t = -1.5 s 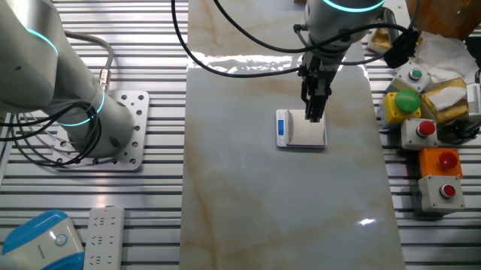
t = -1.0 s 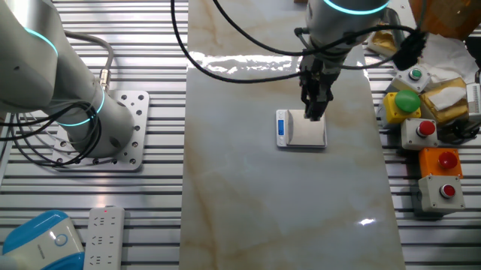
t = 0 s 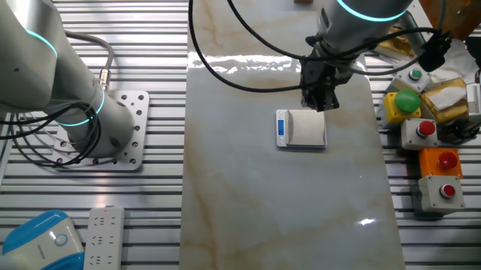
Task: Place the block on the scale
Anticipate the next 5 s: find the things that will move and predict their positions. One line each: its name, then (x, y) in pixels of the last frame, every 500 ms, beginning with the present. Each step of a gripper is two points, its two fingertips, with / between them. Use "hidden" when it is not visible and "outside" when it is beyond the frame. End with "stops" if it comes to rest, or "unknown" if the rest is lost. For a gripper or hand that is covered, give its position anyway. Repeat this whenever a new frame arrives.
gripper: (307, 103)/(307, 103) (309, 98)/(309, 98) (317, 58)/(317, 58) (326, 30)/(326, 30) (325, 30)/(325, 30) (326, 30)/(326, 30) (326, 29)/(326, 29) (325, 30)/(325, 30) (326, 30)/(326, 30) (324, 29)/(324, 29) (323, 27)/(323, 27)

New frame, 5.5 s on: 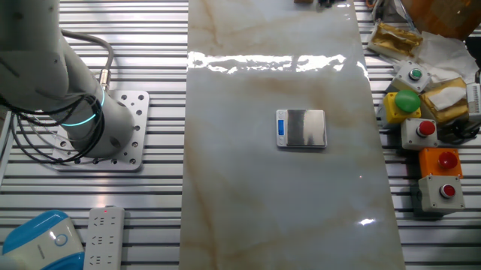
gripper: (317, 6)/(317, 6) outside outside outside outside outside outside stops

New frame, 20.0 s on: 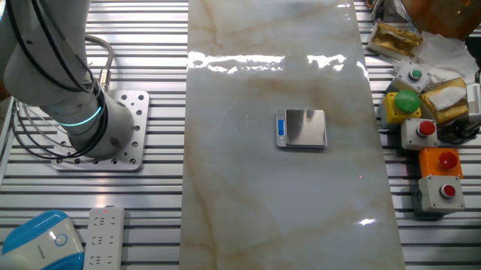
wooden block: hidden hidden hidden hidden hidden (301, 0) hidden hidden (290, 4) (294, 17) (294, 33)
gripper: outside outside outside outside outside outside outside outside/(296, 2) outside/(294, 11) (299, 6)/(303, 23) (294, 26)/(300, 45)

